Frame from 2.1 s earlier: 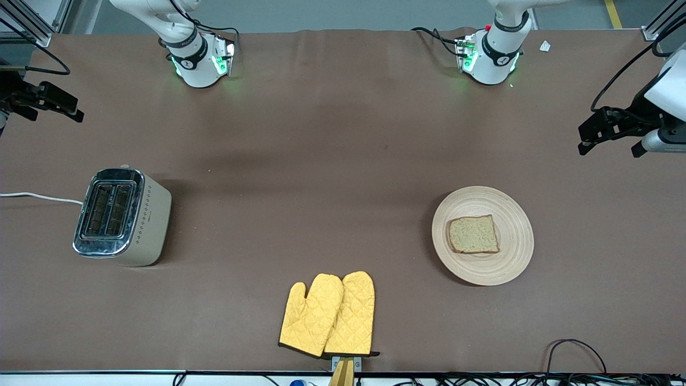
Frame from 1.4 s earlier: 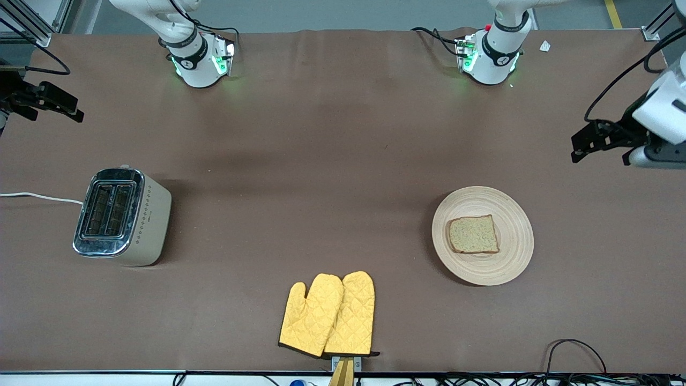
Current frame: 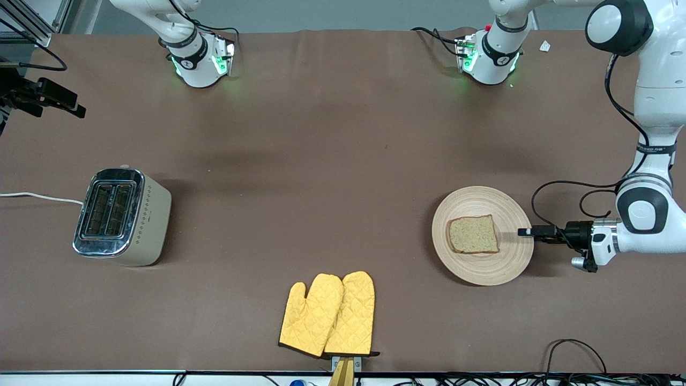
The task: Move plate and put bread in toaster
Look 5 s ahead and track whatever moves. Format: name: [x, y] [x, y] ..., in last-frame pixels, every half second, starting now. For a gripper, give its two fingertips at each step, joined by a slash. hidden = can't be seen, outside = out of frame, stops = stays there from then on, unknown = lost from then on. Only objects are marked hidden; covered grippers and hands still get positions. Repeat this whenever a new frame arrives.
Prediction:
round wooden plate: [482, 236] [477, 235] [448, 235] [348, 236] [279, 216] [270, 210] stops
slice of bread: [474, 235] [467, 234] [438, 234] [340, 235] [272, 215] [263, 209] stops
robot's left gripper: [519, 233]/[528, 238] [513, 236]/[515, 237] [490, 243]/[491, 245] [380, 242]/[382, 243] [312, 218]/[314, 219] [303, 216]/[310, 218] [335, 233]/[350, 238] [419, 248]/[436, 257] [479, 252]/[506, 269] [529, 221]/[571, 237] [558, 170]/[610, 178]
robot's right gripper: [47, 114]/[85, 114] [102, 134]/[136, 133] [162, 171]/[190, 177] [199, 190]/[225, 198] [195, 196]/[220, 205] [202, 195]/[228, 204] [220, 199]/[236, 205] [228, 200]/[243, 205] [237, 199]/[251, 203] stops

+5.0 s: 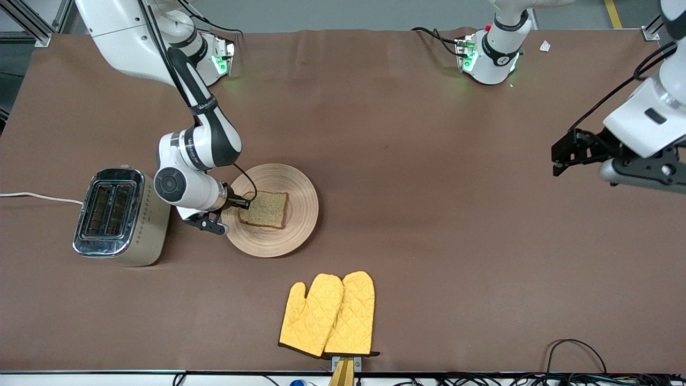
slice of bread: [263, 209] [263, 209] [263, 209] [261, 208] [225, 197] [189, 185] [162, 191] [137, 202] [111, 213] stops
robot's left gripper: [557, 171]/[608, 180] [573, 158]/[623, 161] [564, 154]/[612, 157] [575, 157]/[623, 158] stops
robot's right gripper: [238, 200]/[249, 204] [239, 201]/[249, 204] [243, 203]/[251, 205] [247, 204]/[248, 204] [232, 190]/[234, 190] [168, 170]/[170, 170] [99, 169]/[100, 169] [78, 181]/[80, 181] [81, 192]/[82, 193] [80, 196]/[82, 197] [88, 195]/[113, 202]

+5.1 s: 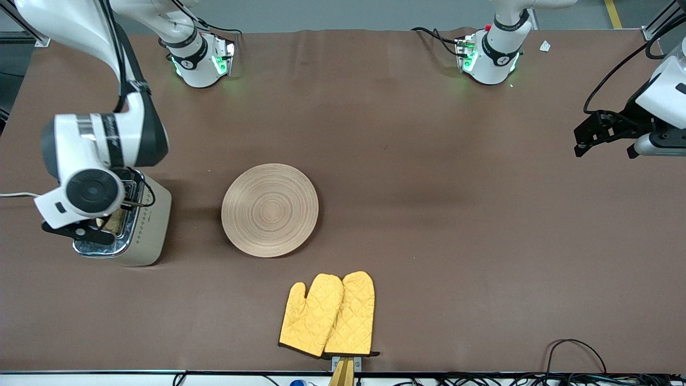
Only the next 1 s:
robot's right gripper: [87, 192]/[115, 201] [62, 152]/[102, 167] [63, 127]/[99, 136]

